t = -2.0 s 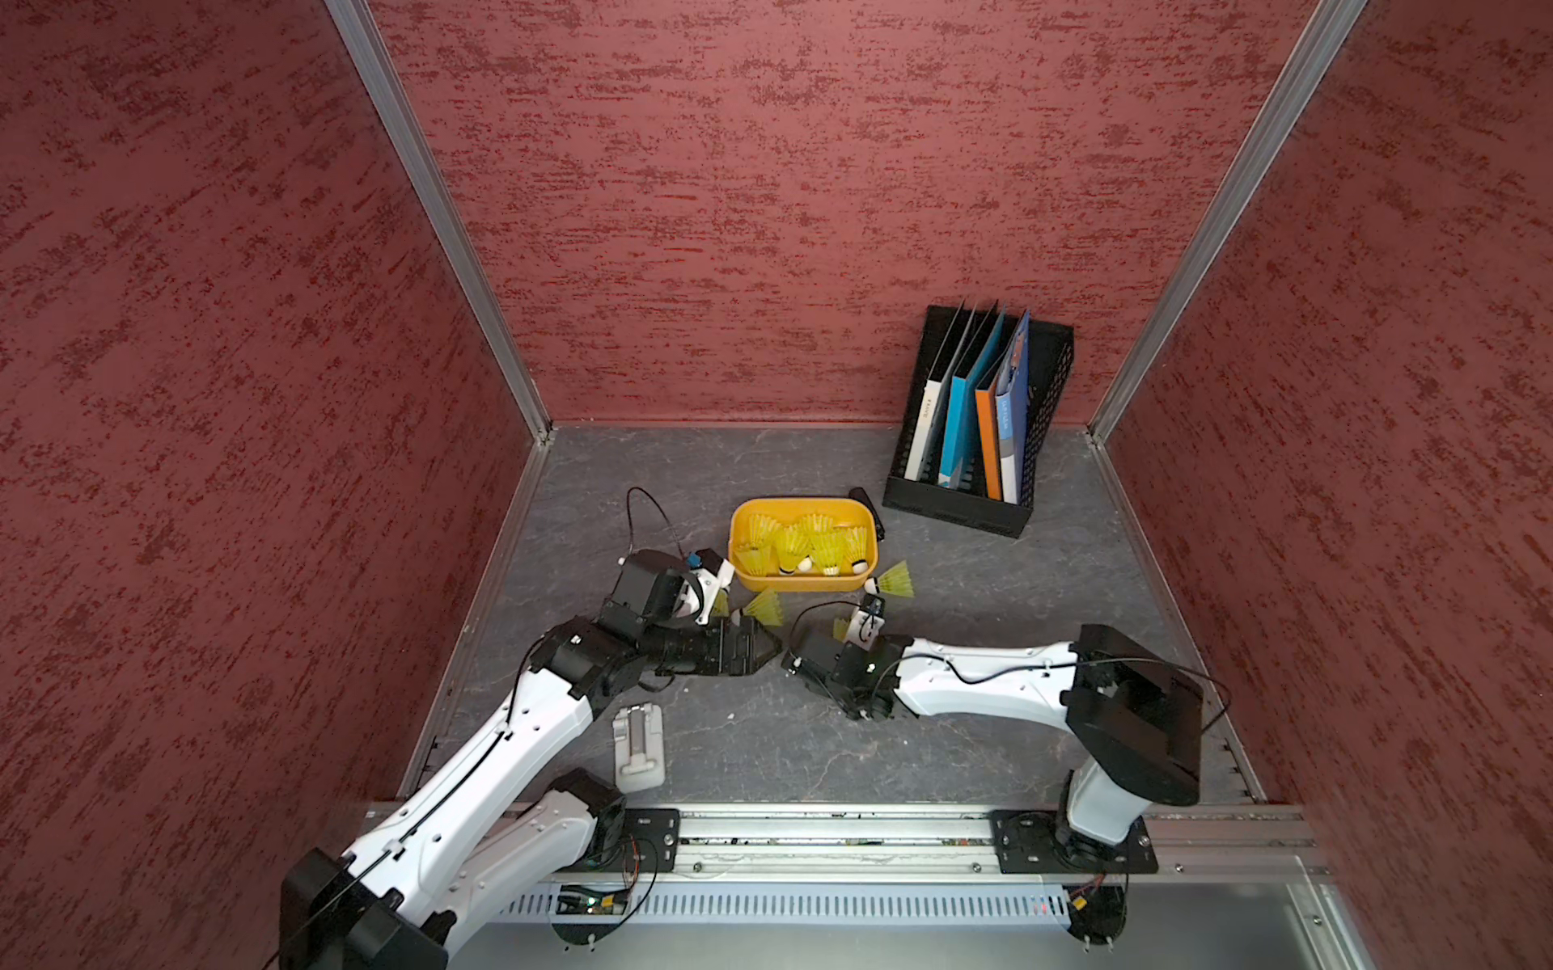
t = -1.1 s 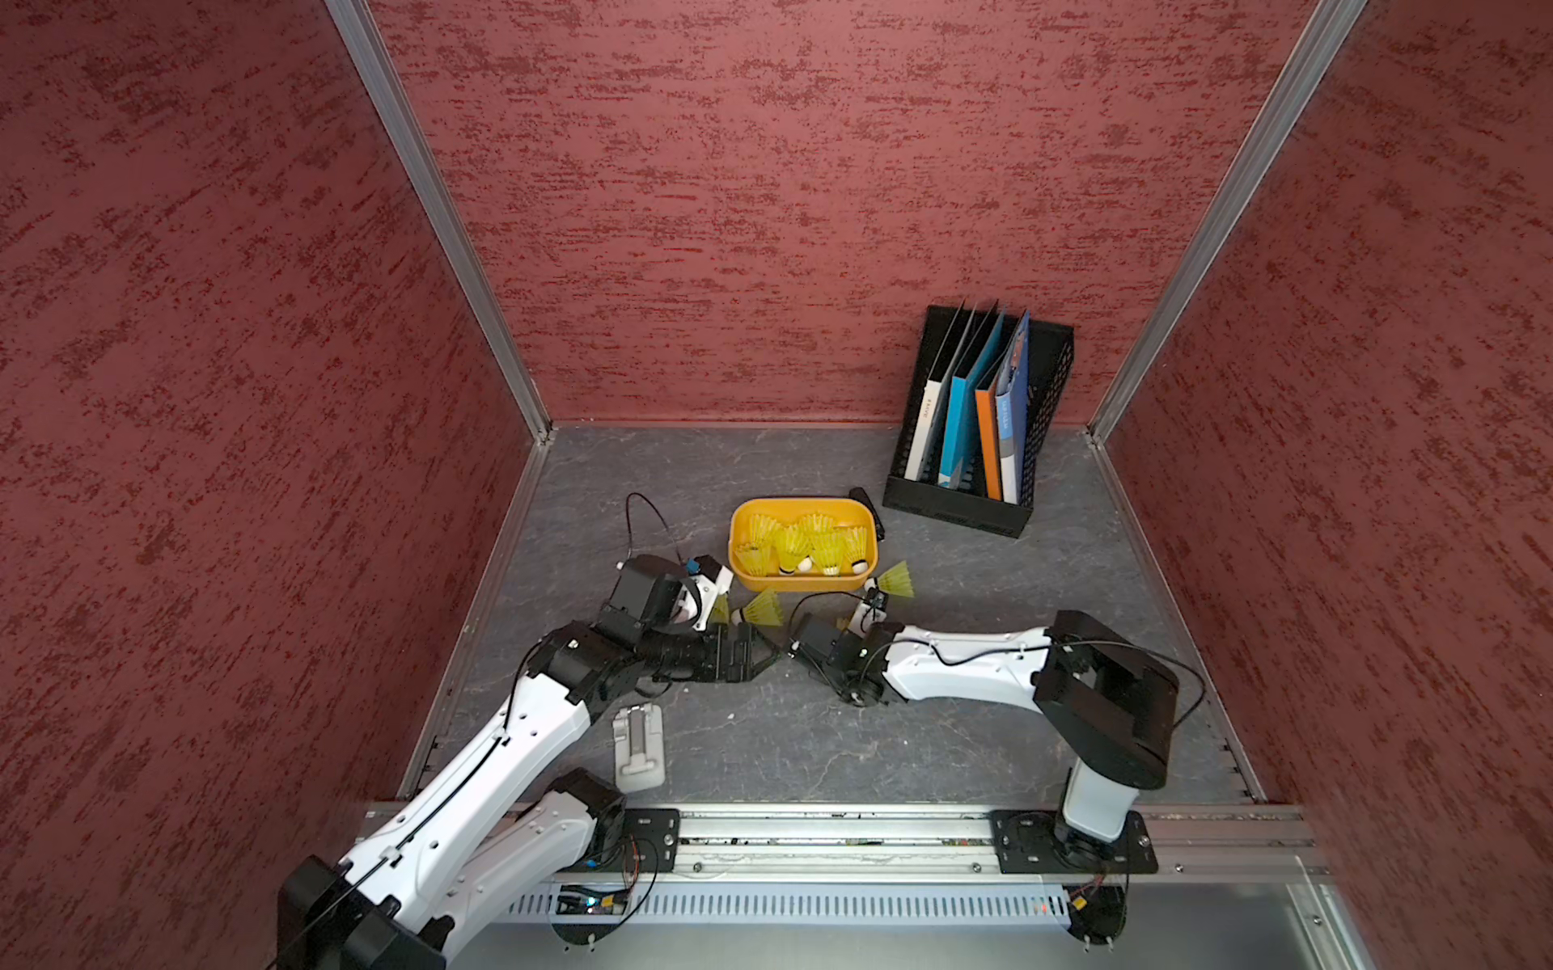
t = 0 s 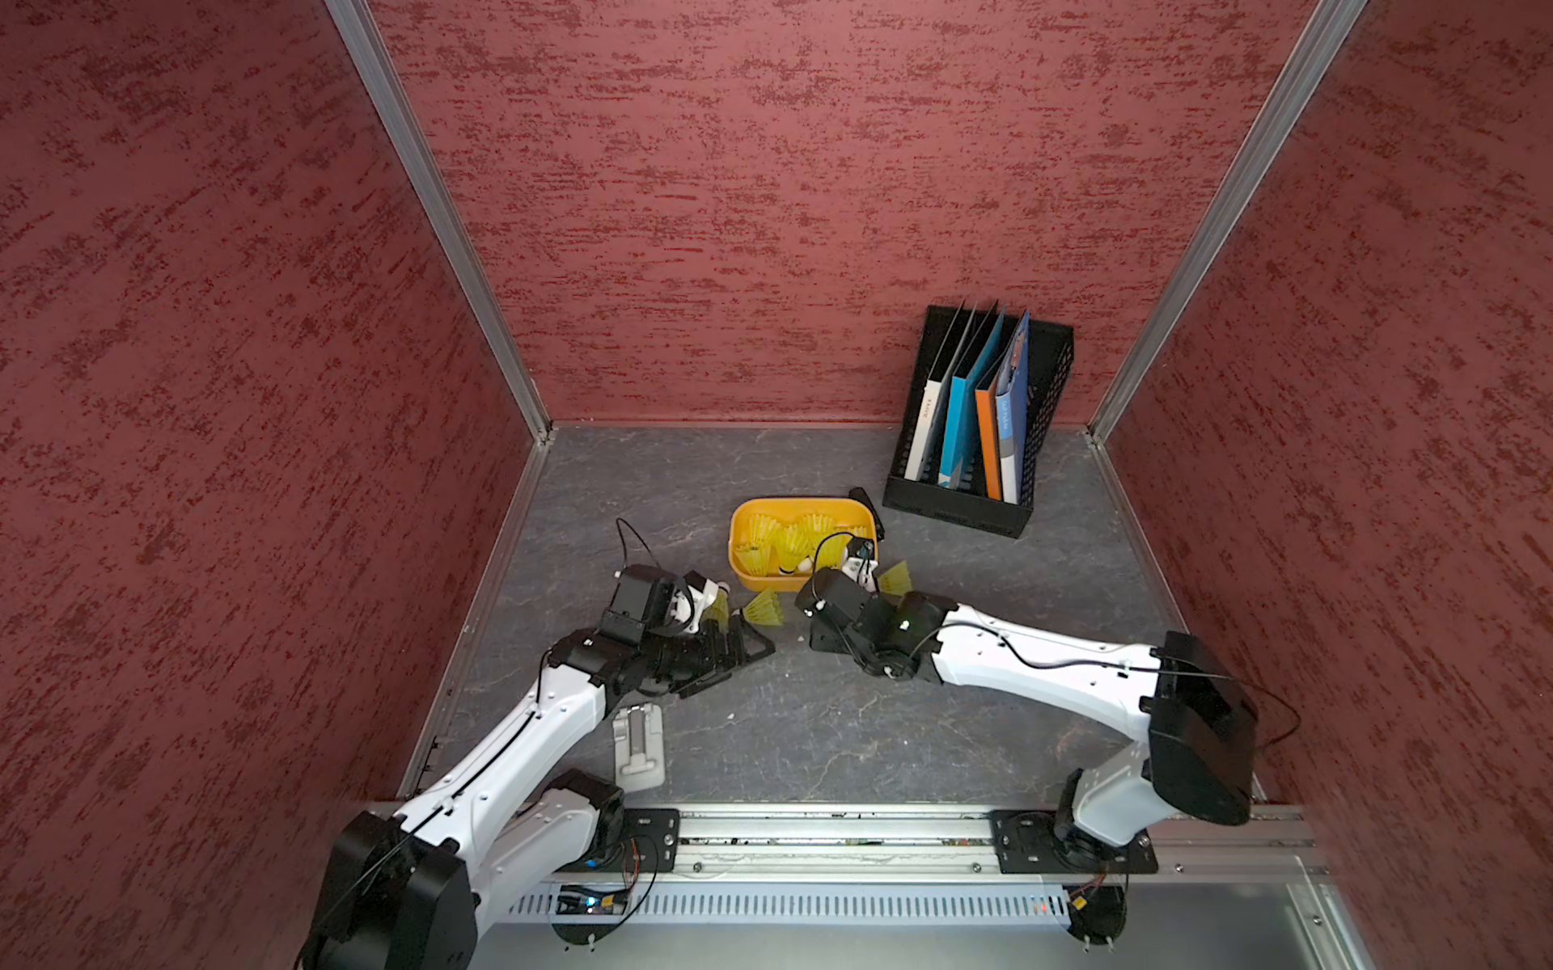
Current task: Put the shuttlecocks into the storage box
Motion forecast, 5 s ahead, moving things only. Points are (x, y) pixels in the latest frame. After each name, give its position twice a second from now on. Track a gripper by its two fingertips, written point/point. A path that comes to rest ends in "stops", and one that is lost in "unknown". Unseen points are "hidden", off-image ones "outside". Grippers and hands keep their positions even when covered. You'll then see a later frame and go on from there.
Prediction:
robot's left gripper: (732, 672)/(773, 649) (724, 598)/(769, 580) (713, 580)/(760, 563) (712, 576)/(759, 560) (715, 571)/(761, 554) (715, 570)/(761, 553) (712, 571)/(759, 554) (677, 584)/(724, 556) (732, 598)/(781, 592) (740, 589)/(775, 621) (743, 602)/(764, 644)
robot's right gripper: (823, 616)/(841, 618) (797, 537)/(814, 537) (787, 527)/(803, 527) (790, 531)/(806, 531) (789, 531)/(805, 531) (785, 533)/(811, 534) (788, 521)/(817, 523) (794, 548)/(853, 539) (825, 597)/(882, 577) (848, 590)/(906, 569) (859, 589)/(916, 570)

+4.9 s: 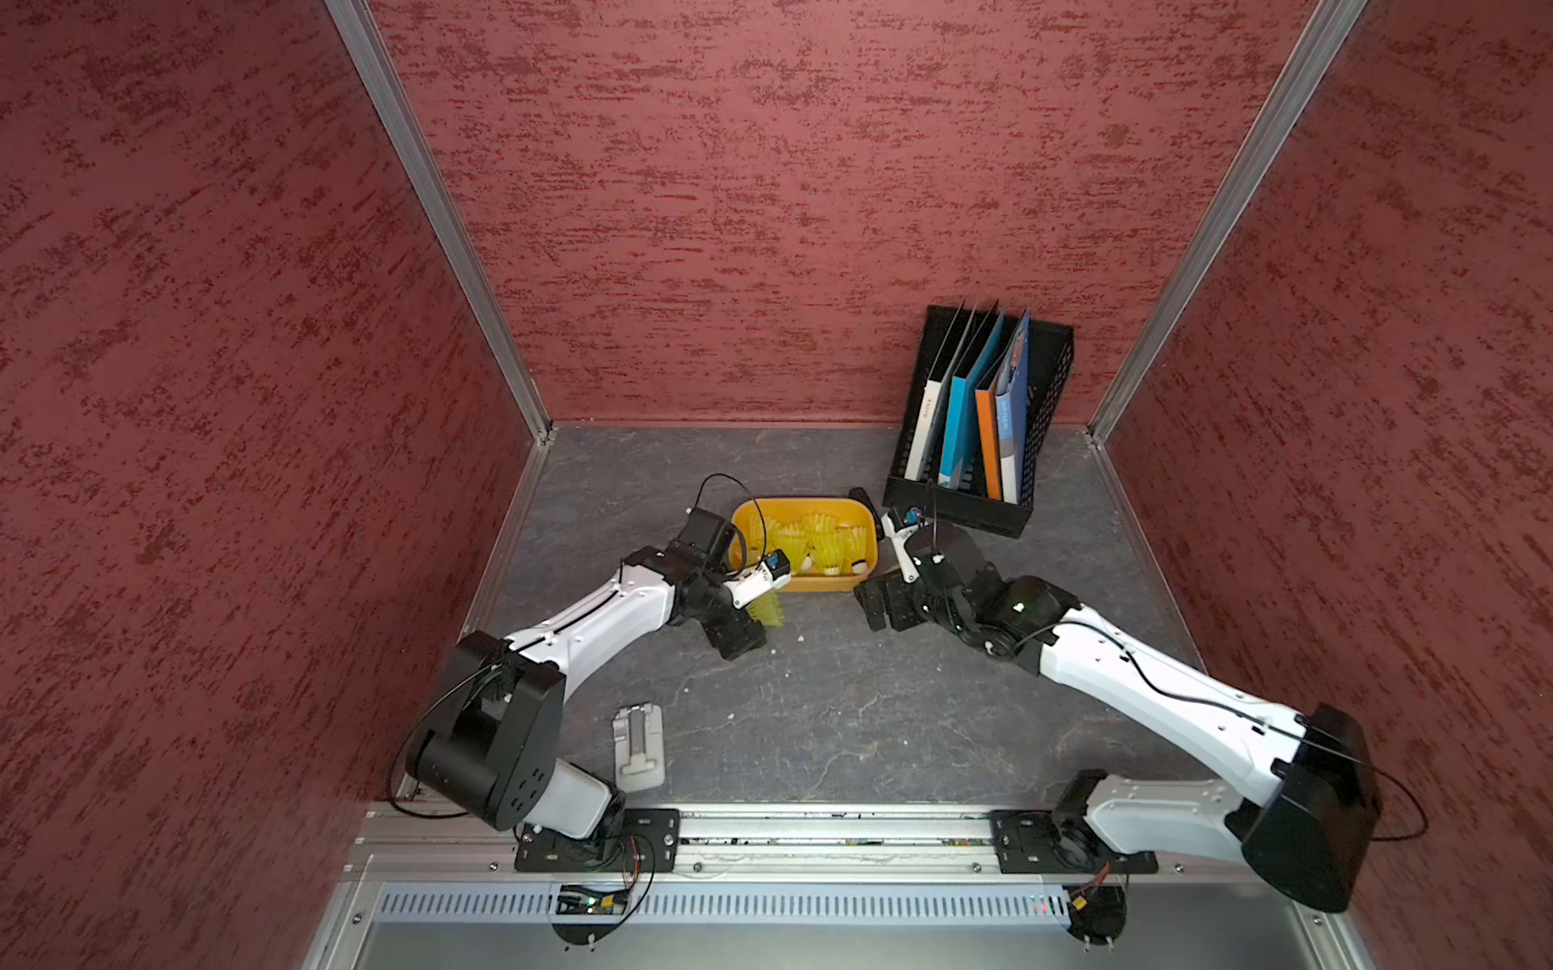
yellow shuttlecock: (760, 609) (765, 614) (771, 617) (784, 625) (821, 639) (862, 648) (866, 652) (860, 641) (830, 591) (799, 542) (779, 524)
robot's left gripper: (740, 602)/(763, 643) (743, 608)/(759, 641) (755, 614)/(768, 638) (765, 624)/(772, 638) (805, 640)/(812, 651) (834, 650)/(852, 671) (836, 664)/(850, 681) (840, 664)/(850, 678) (841, 653)/(853, 664) (794, 574)/(809, 576) (752, 533)/(765, 530)
robot's right gripper: (857, 591)/(914, 571) (866, 588)/(924, 570) (872, 592)/(925, 588) (874, 611)/(919, 623) (877, 605)/(923, 618) (893, 606)/(939, 621) (897, 611)/(943, 626) (898, 614)/(945, 628) (903, 613)/(949, 625) (889, 583)/(935, 586) (859, 574)/(906, 573)

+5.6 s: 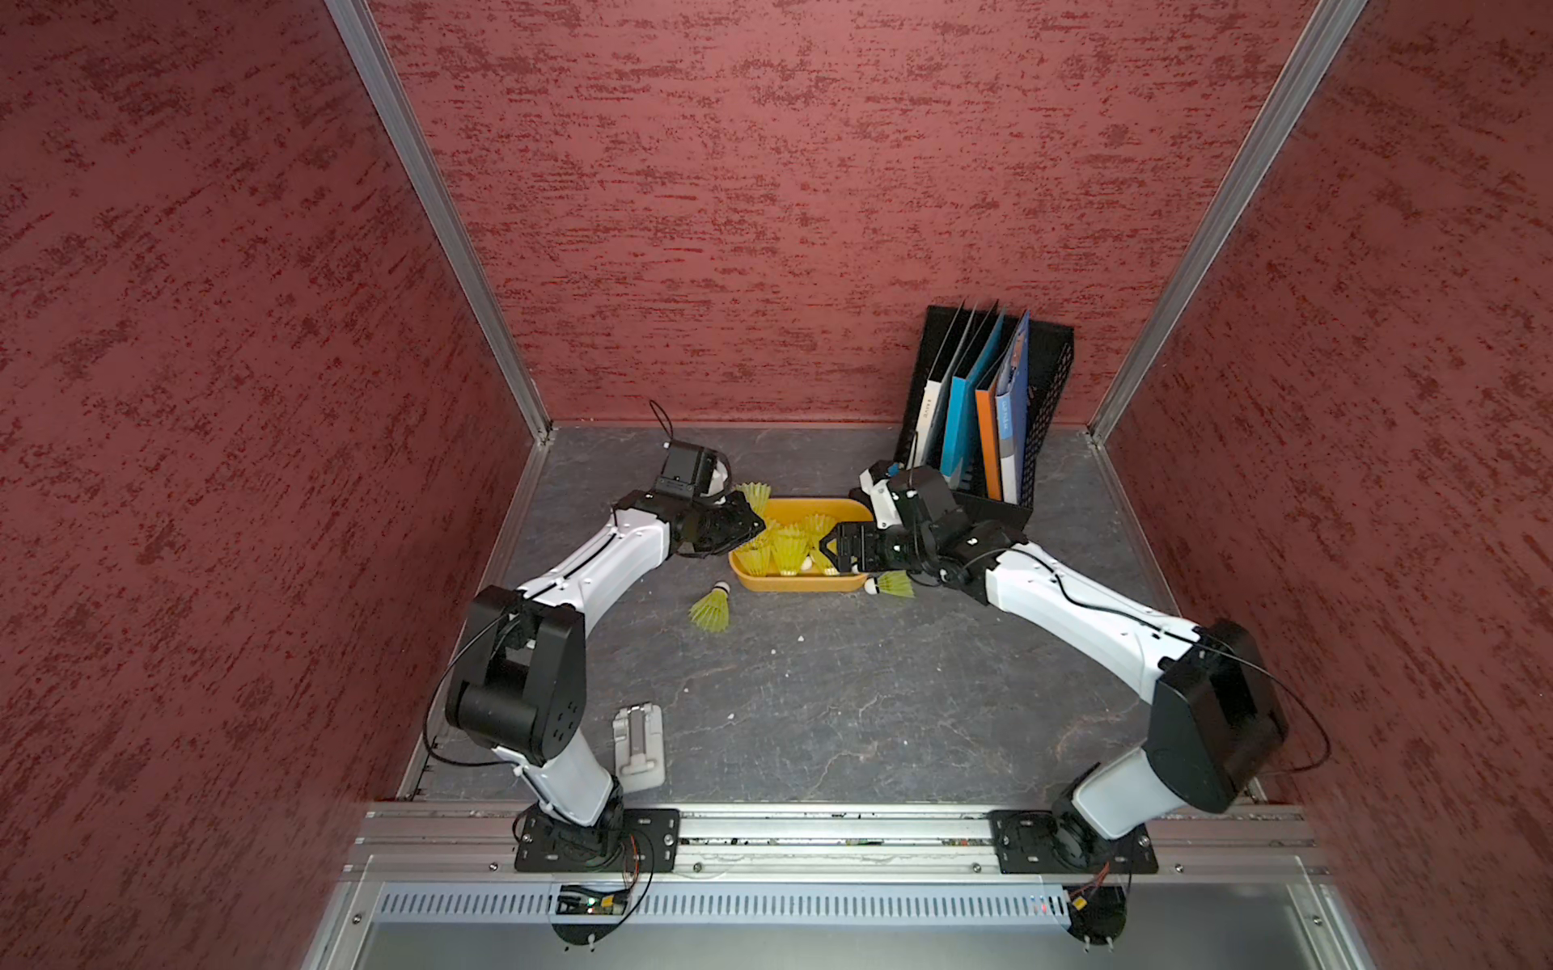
yellow shuttlecock: (752, 502) (748, 503) (750, 500) (750, 506) (752, 509) (752, 519) (753, 536) (755, 550) stops
robot's left gripper: (750, 533)/(763, 526) (748, 536)/(760, 529) (750, 532)/(762, 524) (752, 539)/(763, 530) (751, 537)/(763, 528) (750, 541)/(763, 533) (746, 546)/(769, 532) (743, 538)/(767, 524) (724, 527)/(773, 506) (754, 557)/(804, 555) (758, 588)/(807, 591)
robot's right gripper: (822, 545)/(869, 544) (803, 532)/(851, 532) (802, 538)/(849, 539) (801, 537)/(849, 538) (798, 532)/(846, 533) (797, 533)/(845, 534) (797, 533)/(845, 534) (797, 533)/(845, 534) (821, 548)/(871, 553) (861, 570)/(903, 597) (878, 585)/(907, 618)

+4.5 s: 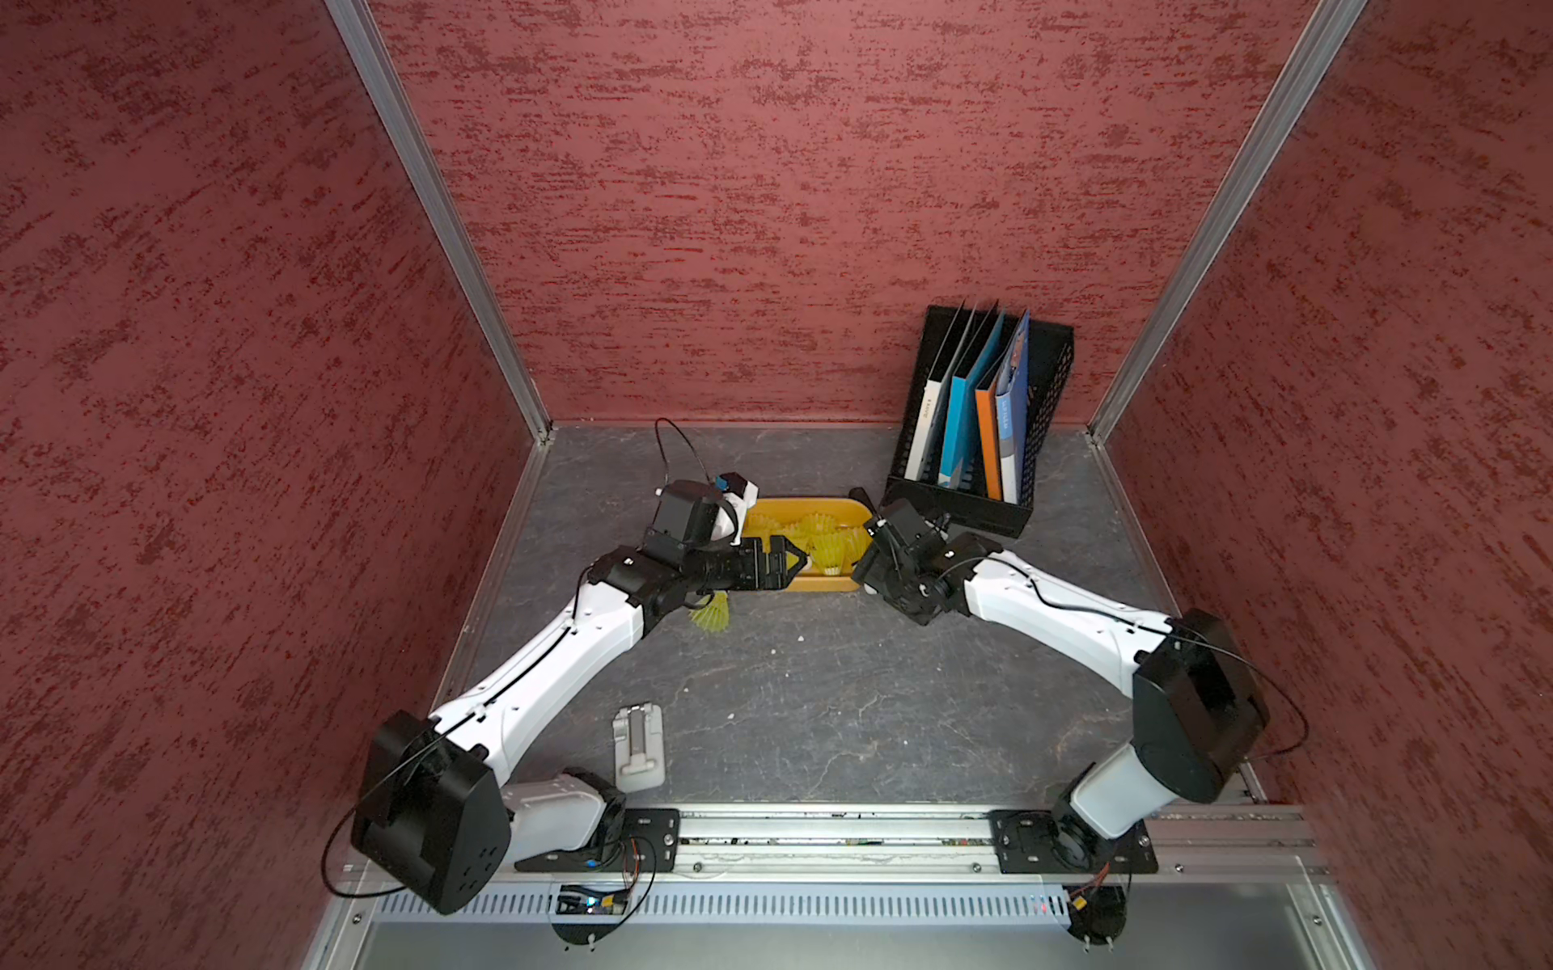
yellow shuttlecock: hidden (890, 582) (890, 582) (892, 583) (906, 587) (923, 598) hidden hidden hidden hidden hidden
robot's left gripper: (754, 560)/(804, 559) (758, 589)/(807, 593) (757, 591)/(807, 595) (758, 590)/(807, 594) (758, 591)/(807, 593) (761, 596)/(810, 599) (762, 599)/(811, 605) (765, 606)/(812, 616) (764, 628)/(811, 632) (768, 630)/(813, 624) (742, 584)/(785, 567)
robot's right gripper: (862, 571)/(903, 599) (879, 585)/(907, 618) (887, 572)/(904, 606) (884, 574)/(896, 609) (900, 581)/(915, 610) (907, 599)/(935, 631) (903, 604)/(919, 630) (907, 612)/(919, 630) (908, 615)/(916, 629) (907, 615)/(917, 629) (882, 544)/(896, 553)

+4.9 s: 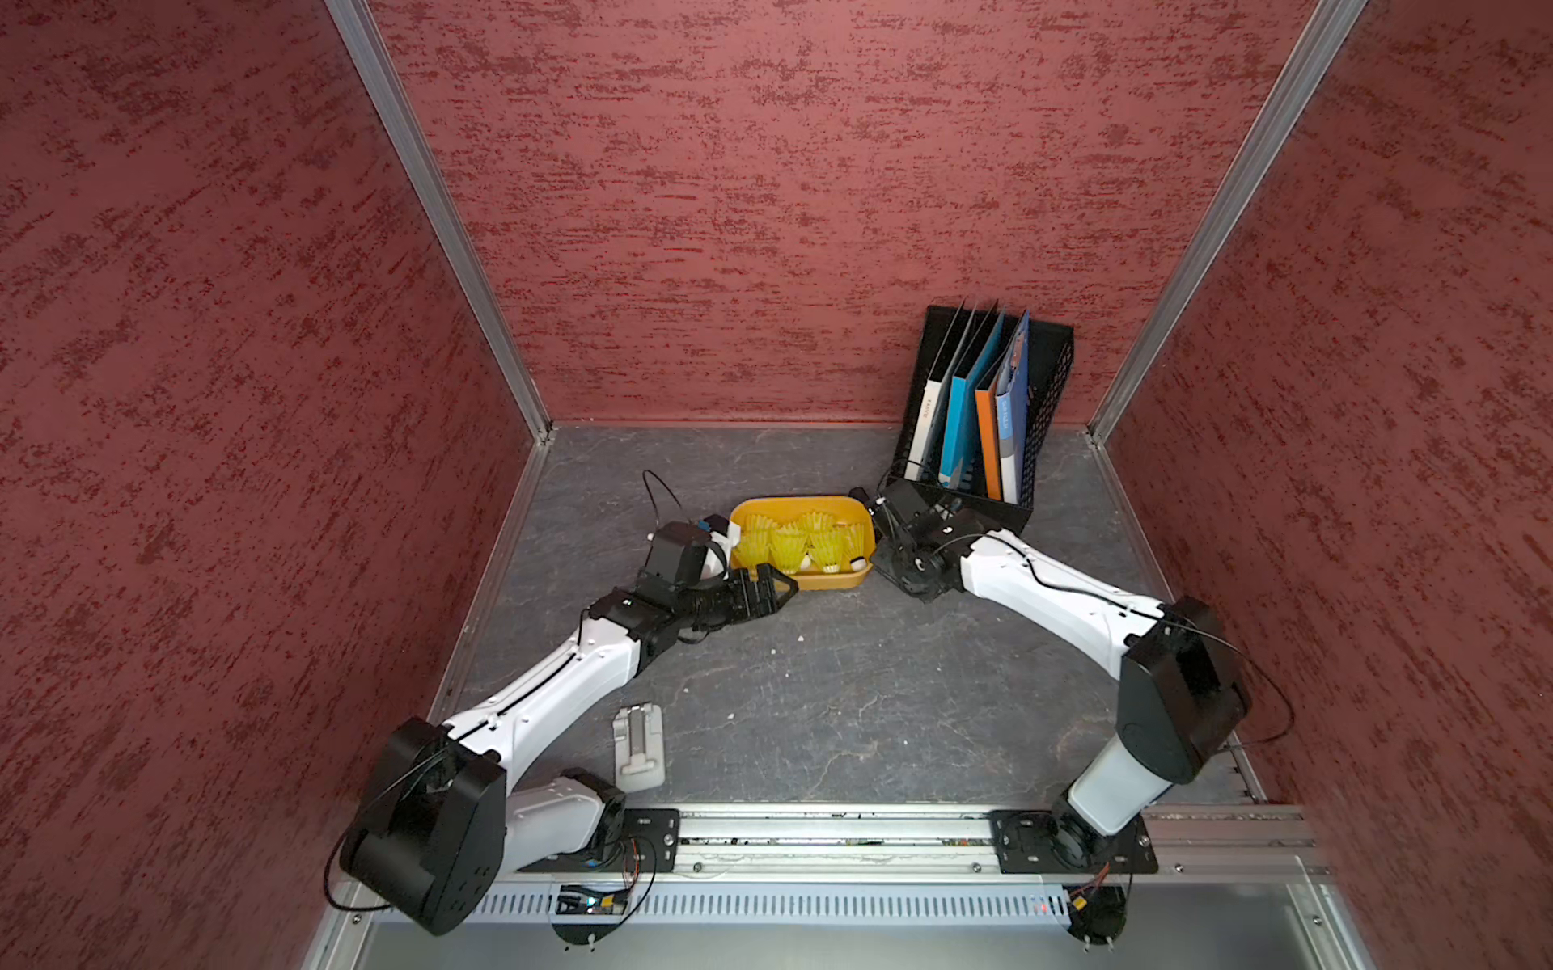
yellow shuttlecock: hidden (835, 470) (813, 480) (820, 492) (826, 516) (827, 534) stops
robot's left gripper: (753, 602)/(796, 588) (730, 543)/(772, 520) (735, 525)/(776, 500) (738, 526)/(778, 501) (738, 527)/(778, 502) (739, 527)/(778, 503) (739, 527)/(778, 503) (736, 529)/(777, 505) (716, 562)/(761, 535) (682, 566)/(727, 552) (682, 580)/(729, 576)
robot's right gripper: (890, 564)/(904, 574) (828, 496)/(843, 497) (811, 503)/(826, 502) (819, 512)/(834, 512) (822, 517)/(837, 517) (824, 521)/(839, 520) (825, 526)/(844, 524) (827, 520)/(850, 518) (837, 530)/(867, 525) (837, 558)/(867, 550) (815, 565)/(870, 547)

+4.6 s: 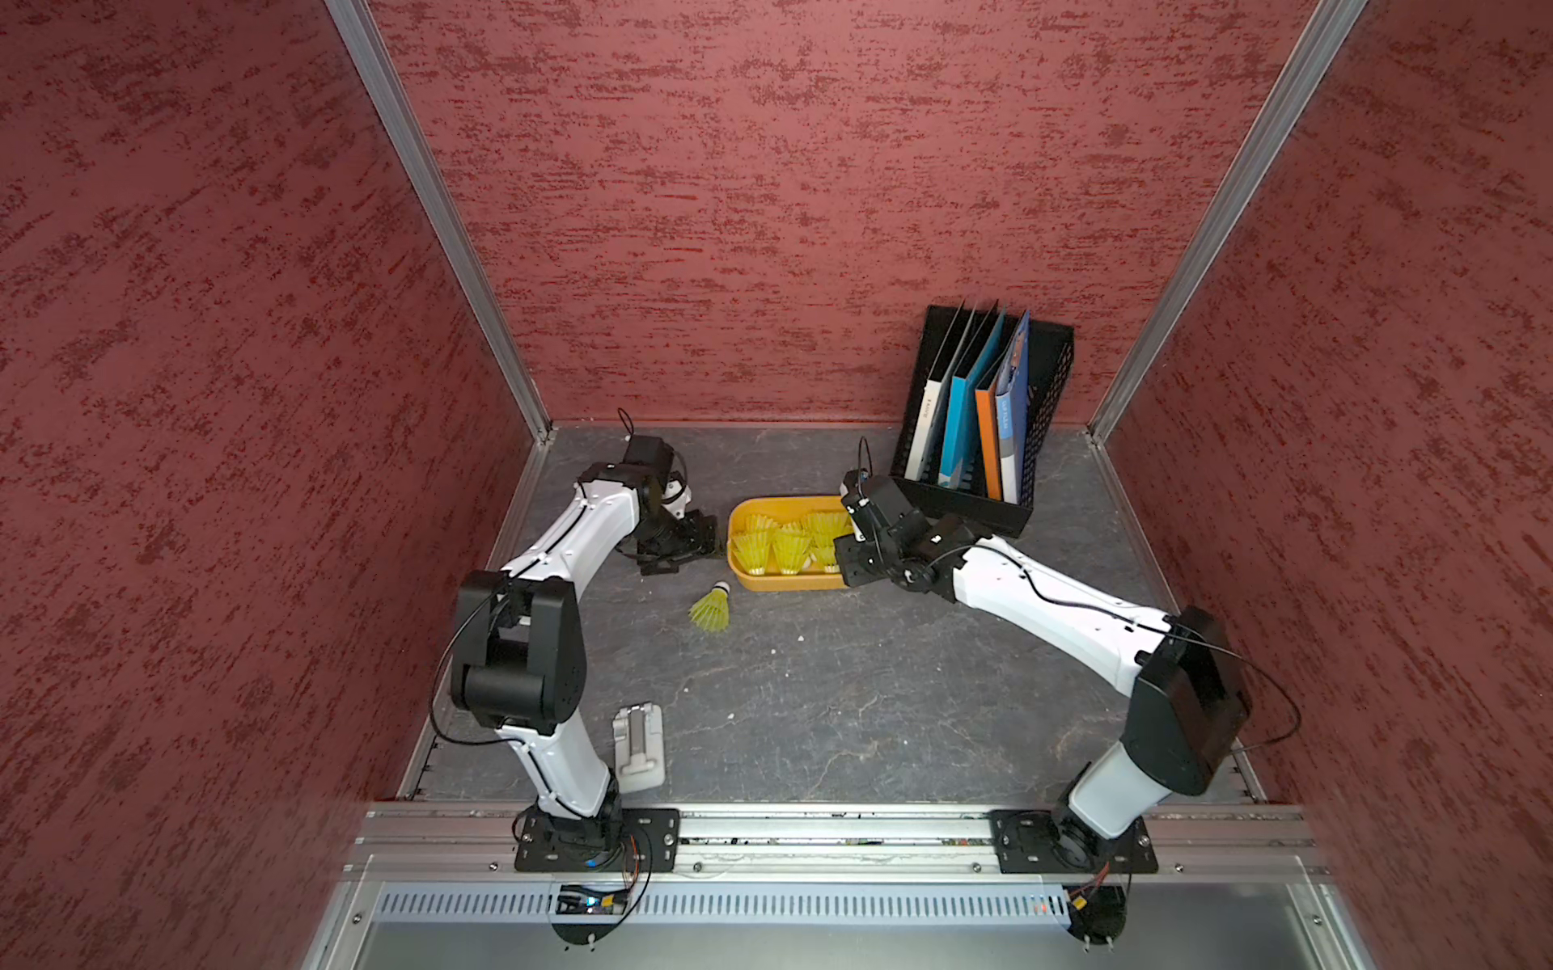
yellow shuttlecock: (711, 609) (711, 609) (709, 608) (704, 606) (680, 603) (663, 596) hidden hidden hidden (660, 562) (660, 558)
robot's left gripper: (680, 568)/(724, 556) (682, 583)/(729, 581) (684, 591)/(731, 591) (674, 592)/(720, 592) (641, 602)/(681, 578) (654, 607)/(691, 561) (697, 638)/(715, 579) (693, 614)/(687, 557) (671, 601)/(664, 546) (652, 567)/(665, 514) (669, 574)/(704, 529)
robot's right gripper: (837, 557)/(867, 548) (809, 569)/(863, 552) (805, 588)/(857, 579) (803, 584)/(855, 577) (805, 587)/(856, 580) (805, 589)/(856, 582) (805, 589)/(856, 582) (774, 587)/(820, 579) (737, 534)/(784, 538) (736, 531)/(783, 538) (742, 544)/(789, 551)

